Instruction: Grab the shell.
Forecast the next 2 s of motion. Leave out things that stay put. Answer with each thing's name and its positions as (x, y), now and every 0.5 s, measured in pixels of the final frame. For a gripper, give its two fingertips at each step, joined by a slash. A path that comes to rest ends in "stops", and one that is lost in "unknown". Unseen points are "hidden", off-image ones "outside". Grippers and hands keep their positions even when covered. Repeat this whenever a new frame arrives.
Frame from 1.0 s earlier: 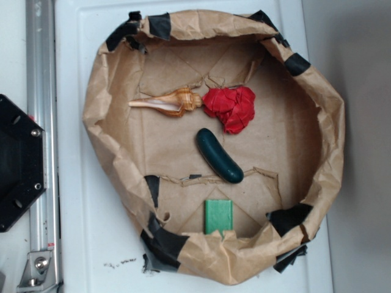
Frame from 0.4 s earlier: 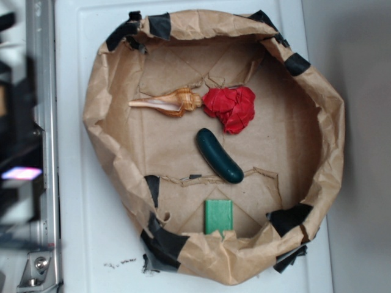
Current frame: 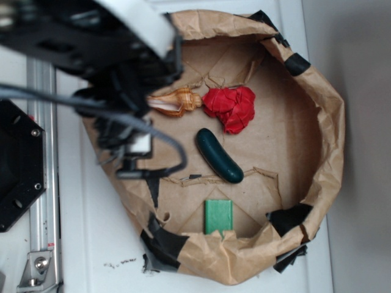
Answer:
orange spiral seashell: (172, 102) (172, 102) (174, 101) (180, 97) (186, 90)
black robot gripper: (125, 125)/(129, 79) (161, 124)/(164, 82) (174, 118)/(176, 86) (182, 110)/(185, 85) (188, 104)/(191, 78)

